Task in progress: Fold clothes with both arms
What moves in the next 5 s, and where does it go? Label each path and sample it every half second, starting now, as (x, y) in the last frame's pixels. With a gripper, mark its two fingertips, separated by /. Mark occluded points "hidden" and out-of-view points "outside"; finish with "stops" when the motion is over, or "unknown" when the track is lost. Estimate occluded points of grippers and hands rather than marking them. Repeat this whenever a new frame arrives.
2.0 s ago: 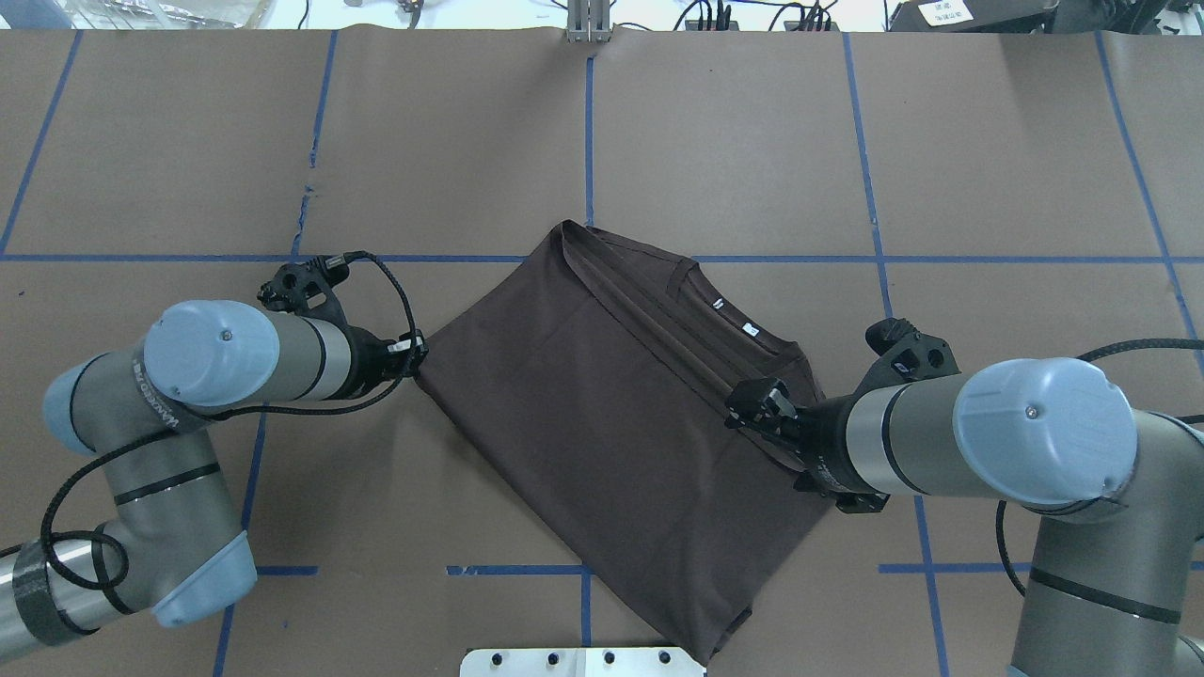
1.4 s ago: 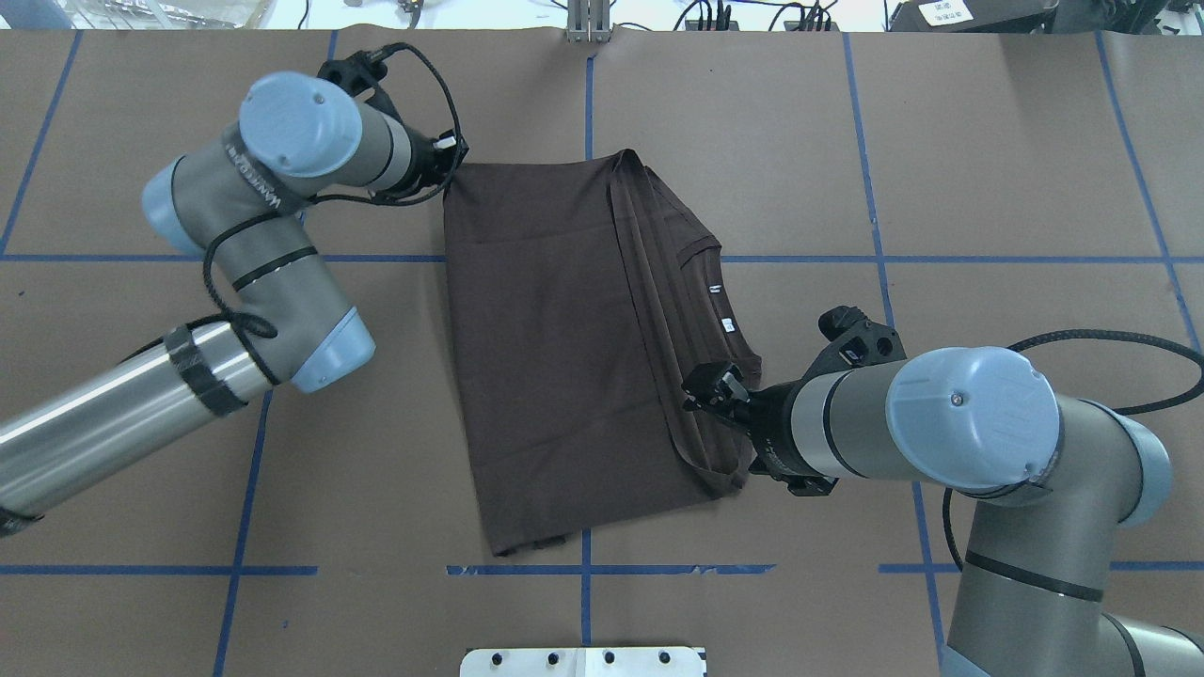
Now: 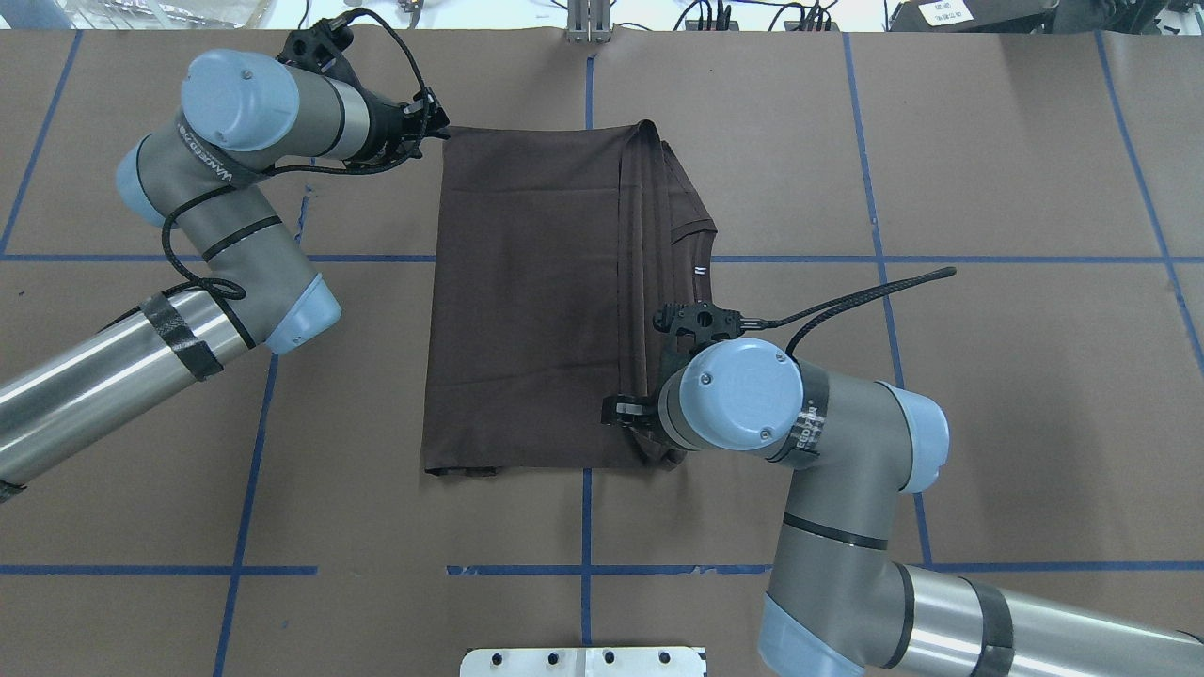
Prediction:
robot's right gripper: (627, 418)/(699, 426) (614, 428)/(684, 418) (628, 444)/(696, 428) (701, 444)/(768, 422) (720, 453)/(791, 435) (672, 428)/(736, 453) (654, 427)/(684, 454) (662, 430)/(685, 452) (667, 432)/(691, 456) (658, 432)/(686, 460) (649, 428)/(685, 462)

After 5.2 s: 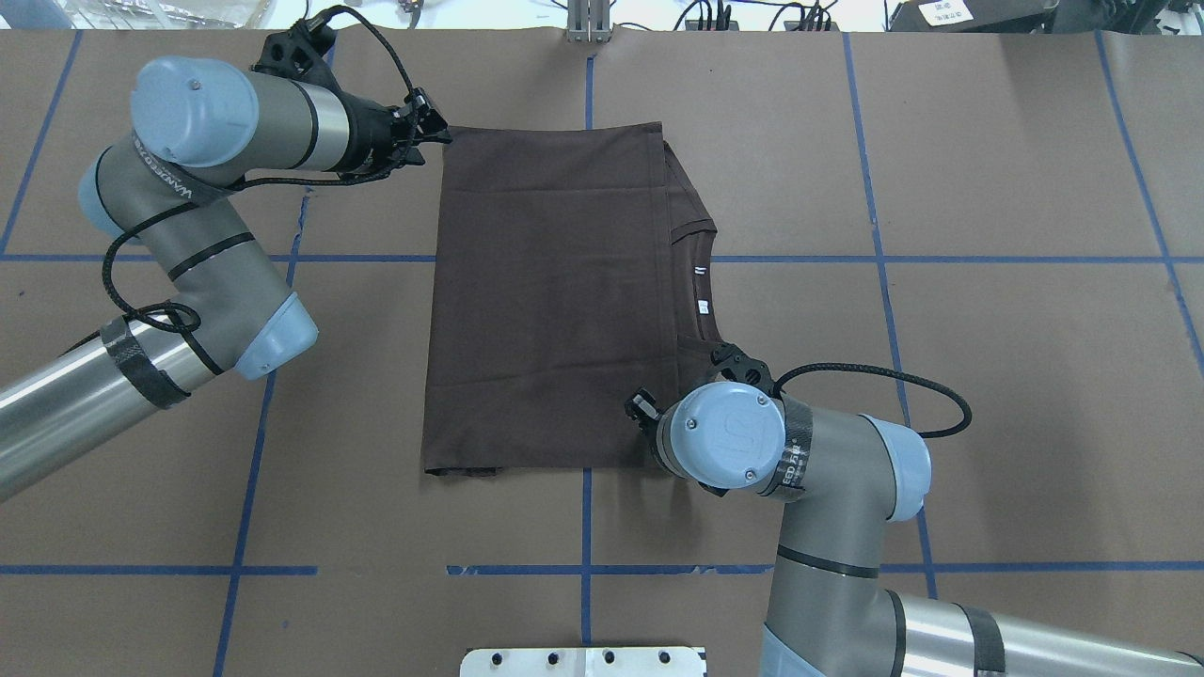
robot's left gripper: (422, 156)/(447, 135) (422, 156)/(447, 136) (422, 157)/(448, 136) (423, 158)/(449, 136) (443, 254)/(471, 230) (435, 428)/(467, 405) (436, 479)/(469, 456) (426, 482)/(460, 459) (432, 480)/(457, 462) (448, 466)/(449, 466) (445, 506)/(446, 505)
robot's right gripper: (649, 428)/(686, 462) (649, 424)/(684, 457) (654, 437)/(678, 459) (662, 448)/(665, 451) (662, 439)/(665, 442) (668, 436)/(671, 439) (668, 434)/(671, 437) (667, 433)/(671, 436) (667, 430)/(671, 434) (668, 431)/(671, 434) (700, 459)/(704, 462)

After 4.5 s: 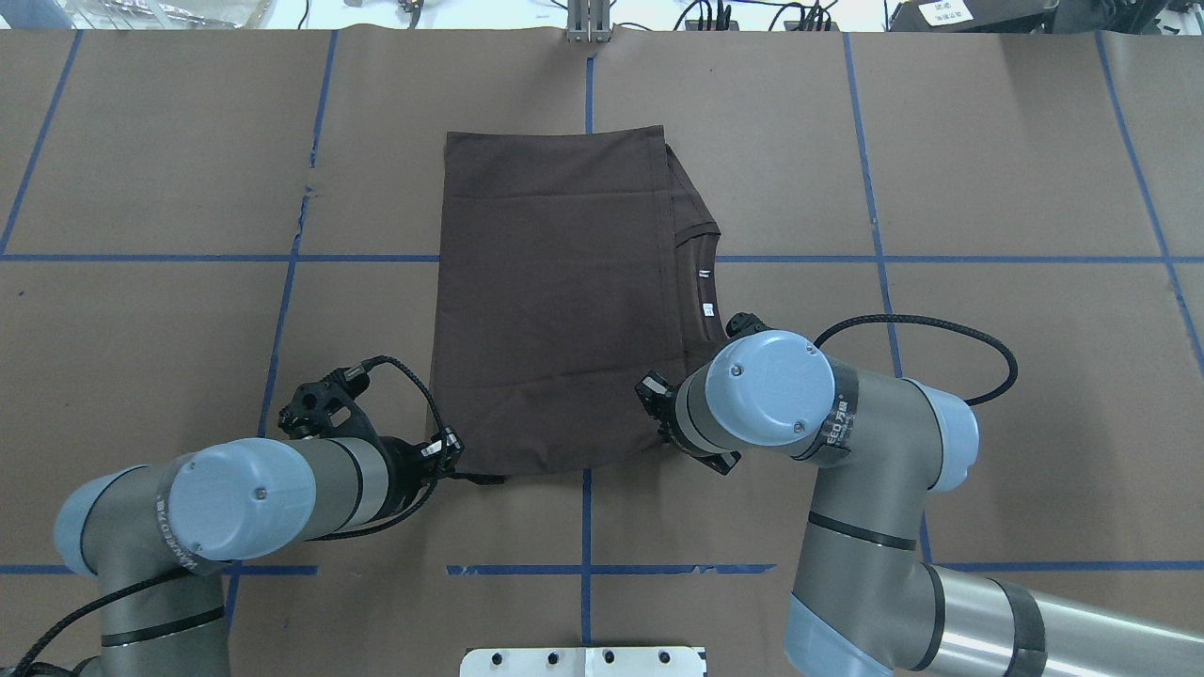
dark brown T-shirt: (566, 303) (574, 311) (582, 318) (590, 326) (588, 324) (582, 317) stops
robot's left gripper: (447, 466)/(448, 465) (446, 509)/(447, 508) (463, 479)/(464, 478) (452, 364)/(453, 363) (445, 264)/(447, 263) (405, 193)/(437, 180) (355, 195)/(419, 174) (169, 190)/(236, 195) outside outside outside
robot's right gripper: (668, 431)/(672, 434) (701, 460)/(705, 464) (702, 386)/(706, 390) (675, 294)/(678, 298) (649, 243)/(651, 247) (634, 160)/(655, 186) (705, 125)/(752, 173) (918, 158)/(977, 186) (1128, 214)/(1192, 225) outside outside

